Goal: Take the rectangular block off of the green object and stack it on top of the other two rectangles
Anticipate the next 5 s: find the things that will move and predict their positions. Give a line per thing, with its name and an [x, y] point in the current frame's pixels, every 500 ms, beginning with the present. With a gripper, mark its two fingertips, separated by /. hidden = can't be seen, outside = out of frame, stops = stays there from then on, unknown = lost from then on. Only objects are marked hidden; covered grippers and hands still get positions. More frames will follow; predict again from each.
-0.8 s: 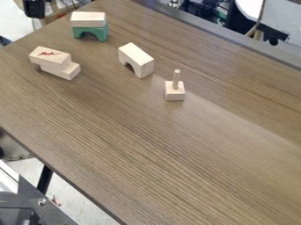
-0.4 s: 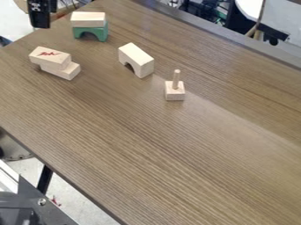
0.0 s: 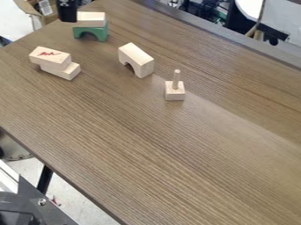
plain rectangular wooden block: [88, 19] [88, 19] [88, 19] [88, 19] [88, 19] [88, 16] [88, 14] [57, 0] [46, 11] [42, 29] [38, 47]
black robot gripper: [69, 21]/[74, 5] [77, 21]/[82, 5] [86, 21]/[89, 5] [89, 24]/[91, 9] [88, 27]/[90, 15] [88, 25]/[89, 15] [88, 22]/[89, 13] [53, 3]/[59, 0] [41, 19]/[49, 9] [37, 37]/[46, 27] [33, 55]/[43, 45]

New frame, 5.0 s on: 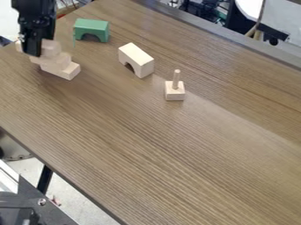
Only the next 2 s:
plain rectangular wooden block: [38, 47] [40, 54] [47, 51] [48, 46] [48, 43]
black robot gripper: [33, 55]/[43, 45] [35, 62]/[45, 51] [43, 59]/[52, 48] [44, 54]/[52, 43] [44, 51]/[53, 40]

